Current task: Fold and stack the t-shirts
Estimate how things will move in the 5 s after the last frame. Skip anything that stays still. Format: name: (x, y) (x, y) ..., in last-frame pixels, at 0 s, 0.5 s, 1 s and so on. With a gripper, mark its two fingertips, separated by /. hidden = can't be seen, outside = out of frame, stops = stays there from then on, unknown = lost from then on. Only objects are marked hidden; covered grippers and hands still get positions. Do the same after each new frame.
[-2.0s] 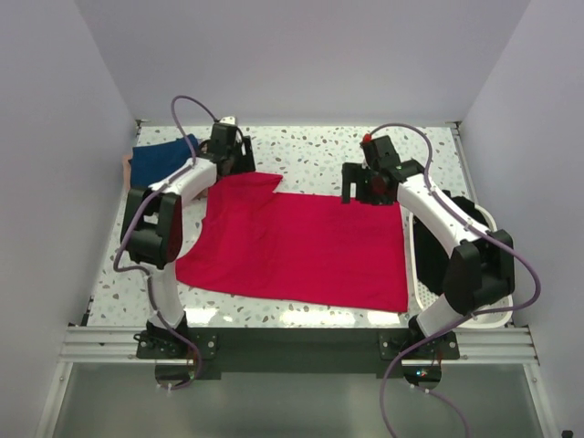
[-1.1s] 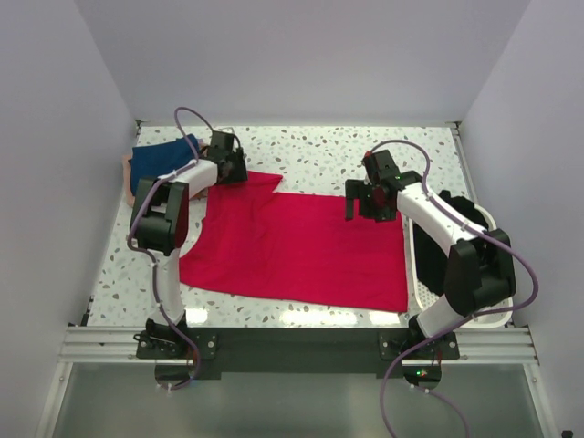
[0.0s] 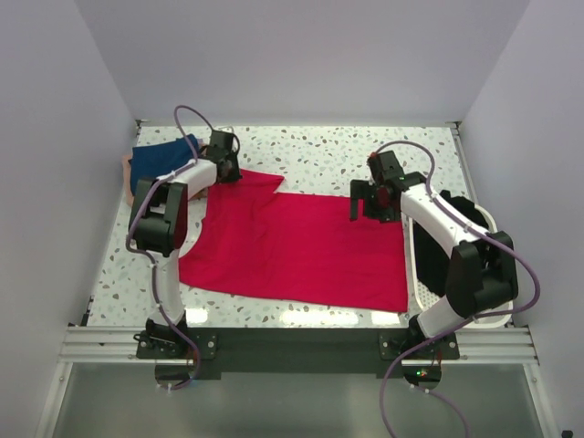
red t-shirt: (296, 245) (296, 245) (296, 245) (296, 245) (296, 244) (297, 244) (298, 247) (298, 255) (296, 260) stops
robot's left gripper: (235, 178)/(235, 178) (236, 165)/(236, 165) (238, 167)/(238, 167) (238, 167)/(238, 167) (236, 167)/(236, 167) (231, 171)/(231, 171) (222, 187)/(222, 187) (212, 206)/(212, 206) (204, 220)/(204, 220) (200, 227)/(200, 227) (193, 238)/(203, 235)
robot's right gripper: (353, 219)/(380, 221) (370, 202)/(396, 207) (376, 188)/(400, 193) (384, 199)/(405, 203) (387, 199)/(395, 201) (394, 205)/(394, 205) (391, 208)/(391, 208) (399, 230)/(399, 230) (396, 240)/(396, 240) (400, 245)/(400, 245) (395, 249)/(404, 248)

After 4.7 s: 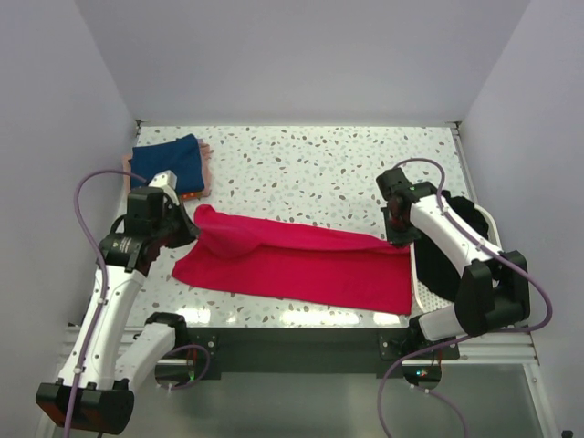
red t-shirt: (296, 262) (295, 263) (295, 265) (295, 263) (297, 243) (299, 234) (299, 229) (295, 229) stops
robot's left gripper: (199, 231)/(199, 230) (181, 235)/(213, 226) (212, 210)/(238, 202) (236, 240)/(260, 234) (229, 240)/(255, 234) (241, 215)/(265, 211) (237, 232)/(261, 227) (233, 232)/(257, 226) (226, 231)/(250, 225) stops
robot's right gripper: (400, 246)/(400, 246) (389, 250)/(410, 247) (365, 243)/(385, 242) (353, 247)/(372, 246) (346, 214)/(363, 213) (350, 183)/(369, 182) (371, 208)/(388, 208) (375, 212)/(390, 212) (373, 211)/(388, 211) (379, 211)/(386, 211) (384, 210)/(384, 210)

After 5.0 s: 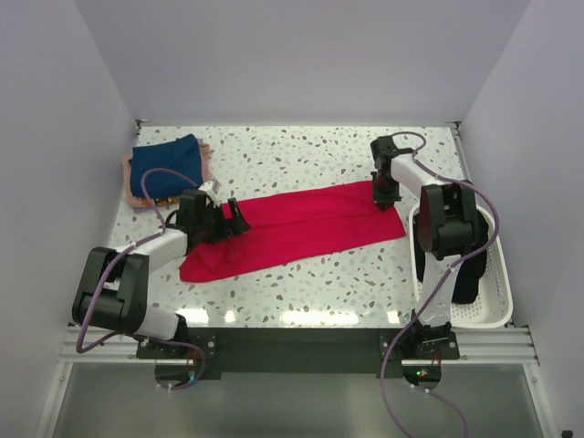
robot's left gripper: (224, 233)/(249, 227) (223, 235)/(248, 229) (218, 221)/(244, 216) (207, 237)/(234, 231) (201, 239)/(229, 231) (201, 240)/(228, 232) (201, 240)/(228, 232) (201, 241)/(228, 233) (201, 241)/(228, 233) (201, 240)/(228, 232) (200, 233)/(228, 225)
robot's right gripper: (384, 209)/(384, 209) (391, 198)/(391, 198) (389, 199)/(403, 197) (305, 211)/(317, 207) (260, 249)/(269, 245) (247, 256)/(255, 253) (238, 256)/(245, 253) (244, 255)/(244, 255) (256, 252)/(256, 252) (261, 251)/(271, 247) (269, 235)/(282, 231)

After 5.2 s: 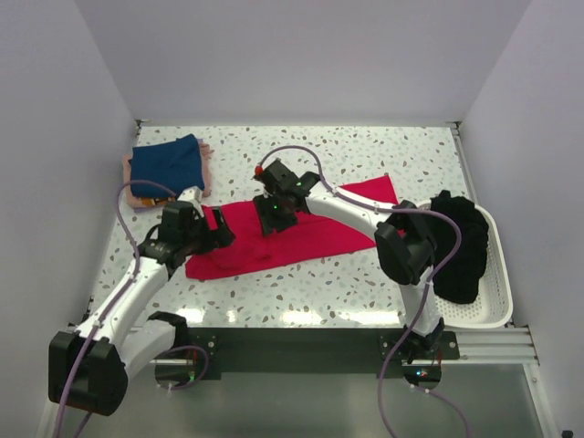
robot's left gripper: (206, 243)/(233, 236) (212, 268)/(238, 259) (221, 261)/(245, 252) (232, 256)/(252, 248) (220, 245)/(243, 236) (227, 246)/(250, 238) (238, 246)/(260, 241) (216, 206)/(244, 198) (198, 221)/(217, 213) (199, 221)/(216, 214) (200, 216)/(211, 211)
robot's right gripper: (264, 235)/(276, 231) (259, 236)/(270, 232) (262, 241)/(274, 238) (263, 242)/(273, 238) (269, 242)/(280, 238) (319, 228)/(331, 227) (333, 222)/(345, 222) (337, 219)/(349, 219) (315, 206)/(327, 205) (309, 207)/(321, 205) (308, 212)/(320, 209)

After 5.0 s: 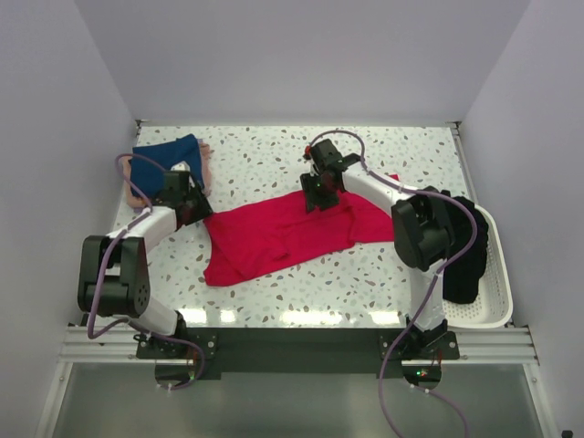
red t-shirt: (302, 228) (302, 228) (302, 228) (302, 228) (302, 228) (302, 228) (304, 227) (303, 226) (304, 226) (310, 226) (319, 228)
robot's left gripper: (200, 216)/(211, 211) (206, 213)/(206, 213) (197, 211)/(197, 210) (188, 214)/(188, 214) (181, 203)/(195, 197) (227, 231)/(239, 227) (233, 234)/(243, 231) (239, 213)/(247, 210) (249, 187)/(265, 184) (239, 213)/(261, 210) (254, 217)/(272, 213)
robot's right gripper: (308, 212)/(320, 209) (307, 213)/(319, 211) (308, 214)/(319, 211) (310, 213)/(320, 211) (314, 214)/(327, 211) (323, 222)/(336, 220) (319, 228)/(332, 225) (313, 242)/(326, 239) (331, 225)/(345, 223) (344, 216)/(358, 215) (344, 230)/(358, 230)

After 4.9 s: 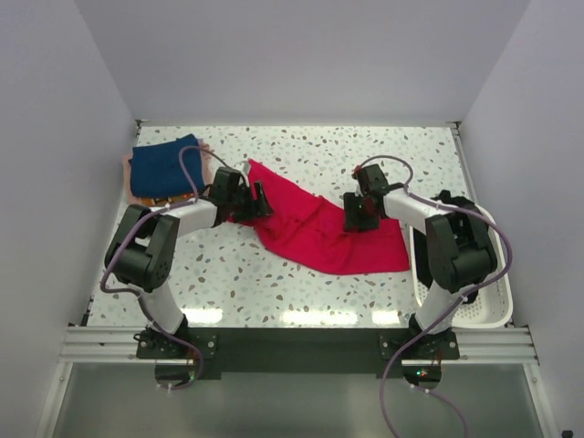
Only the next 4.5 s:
red t-shirt: (320, 227) (310, 231) (301, 240) (302, 237) (303, 234) (303, 227) (302, 221) (301, 214) stops
robot's left gripper: (254, 217)/(272, 213) (264, 181)/(282, 178) (265, 169)/(285, 166) (257, 189)/(278, 186) (271, 201)/(292, 198) (275, 184)/(296, 181) (264, 179)/(290, 178) (243, 236)/(269, 238) (240, 275)/(263, 275) (244, 284)/(266, 283)
robot's right gripper: (344, 230)/(358, 230) (317, 259)/(331, 258) (292, 256)/(307, 251) (301, 213)/(315, 211) (297, 215)/(310, 214) (295, 197)/(308, 196) (301, 194)/(317, 192) (326, 258)/(343, 256) (342, 291)/(358, 291) (336, 294)/(348, 295)

